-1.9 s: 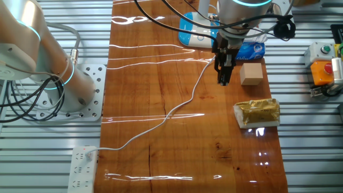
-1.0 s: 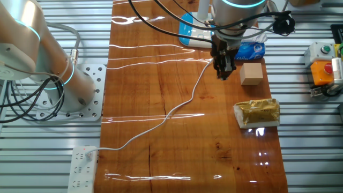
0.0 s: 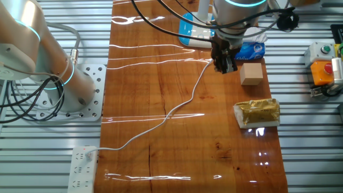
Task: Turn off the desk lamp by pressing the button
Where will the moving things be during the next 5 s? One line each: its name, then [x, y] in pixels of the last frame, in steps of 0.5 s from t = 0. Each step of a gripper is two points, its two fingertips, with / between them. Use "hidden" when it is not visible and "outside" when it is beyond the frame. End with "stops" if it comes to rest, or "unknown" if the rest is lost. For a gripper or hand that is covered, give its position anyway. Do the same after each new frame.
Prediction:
gripper: [218, 70]/[218, 70] [219, 67]/[219, 67] [219, 68]/[219, 68] [219, 70]/[219, 70] [219, 70]/[219, 70] [219, 70]/[219, 70] [219, 70]/[219, 70] [219, 70]/[219, 70] [218, 70]/[218, 70] [209, 72]/[209, 72] [202, 52]/[202, 52]

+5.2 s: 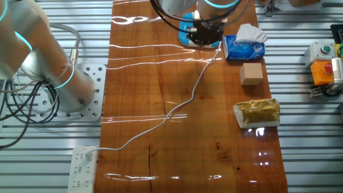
gripper: [201, 48]/[201, 48] [199, 41]/[199, 41] [196, 40]/[196, 40] [196, 39]/[196, 39] [197, 40]/[197, 40] [197, 40]/[197, 40] [200, 40]/[200, 40] [200, 40]/[200, 40] [201, 41]/[201, 41] [203, 34]/[203, 34] [204, 36]/[204, 36]

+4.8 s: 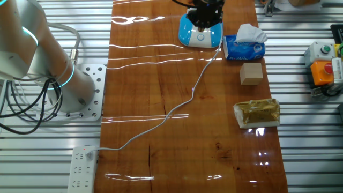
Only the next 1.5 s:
gripper: [202, 34]/[202, 34] [203, 41]/[203, 41] [203, 49]/[203, 49] [206, 53]/[206, 53]

